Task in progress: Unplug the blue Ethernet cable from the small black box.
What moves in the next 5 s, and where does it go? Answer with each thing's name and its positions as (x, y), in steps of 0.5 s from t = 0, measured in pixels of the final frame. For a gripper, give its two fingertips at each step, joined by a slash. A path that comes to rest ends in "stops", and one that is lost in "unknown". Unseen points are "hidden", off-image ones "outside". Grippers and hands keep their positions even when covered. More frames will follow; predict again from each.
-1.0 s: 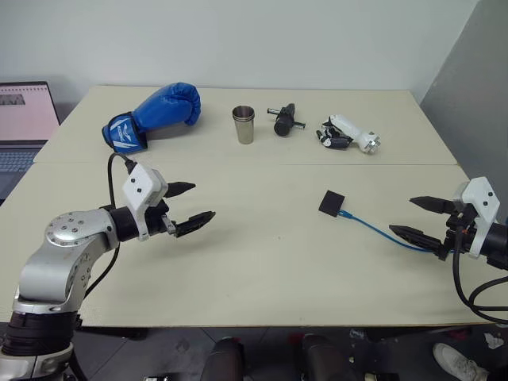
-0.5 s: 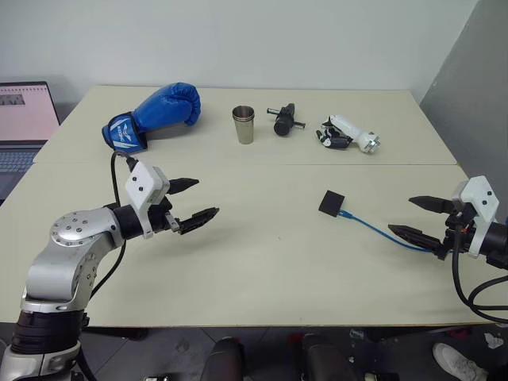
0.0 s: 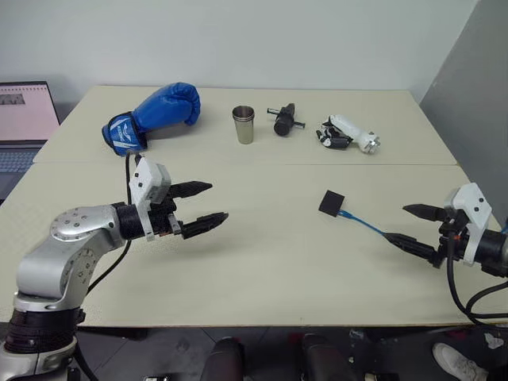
small black box: (332, 203) (332, 203) (321, 201) (310, 199) (289, 194) (273, 194) (257, 194) (249, 193) (248, 196) (246, 199) (245, 201)
blue Ethernet cable: (427, 247) (427, 247) (422, 237) (417, 227) (406, 210) (383, 210) (361, 210) (351, 212) (350, 216) (349, 221) (347, 222)
left gripper: (213, 185)/(229, 214) (244, 206)/(252, 244) (241, 206)/(248, 236) (237, 205)/(245, 228) (239, 200)/(245, 214) (245, 196)/(250, 206) (251, 192)/(254, 198) (253, 191)/(254, 195) (251, 195)/(252, 199) (250, 199)/(250, 203) (249, 202)/(249, 206)
right gripper: (402, 208)/(383, 233) (364, 205)/(348, 226) (347, 203)/(337, 219) (330, 201)/(326, 211) (304, 195)/(305, 201) (289, 194)/(290, 200) (274, 193)/(275, 200) (269, 193)/(269, 203) (274, 197)/(272, 211) (279, 201)/(275, 219) (272, 203)/(267, 221)

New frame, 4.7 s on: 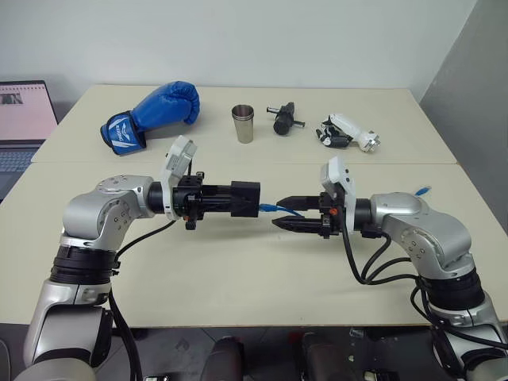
small black box: (245, 199) (245, 203) (245, 206) (246, 206) (247, 208) (241, 210) (233, 214) (231, 214) (206, 203) (182, 192) (179, 194)
blue Ethernet cable: (348, 222) (347, 222) (347, 222) (346, 222) (346, 225) (349, 232) (363, 228) (379, 211) stops
left gripper: (248, 200)/(248, 204) (249, 204)/(249, 208) (249, 207)/(249, 212) (250, 207)/(250, 212) (251, 209)/(251, 213) (245, 212)/(245, 216) (237, 215)/(237, 220) (234, 215)/(235, 220) (206, 202)/(212, 207) (177, 190)/(189, 194) (169, 195)/(193, 199)
right gripper: (276, 203)/(271, 221) (269, 204)/(265, 221) (262, 204)/(258, 220) (261, 207)/(258, 223) (262, 212)/(259, 223) (272, 218)/(270, 224) (304, 201)/(301, 206) (326, 173)/(322, 179) (306, 185)/(298, 202) (286, 197)/(275, 225) (276, 193)/(266, 224)

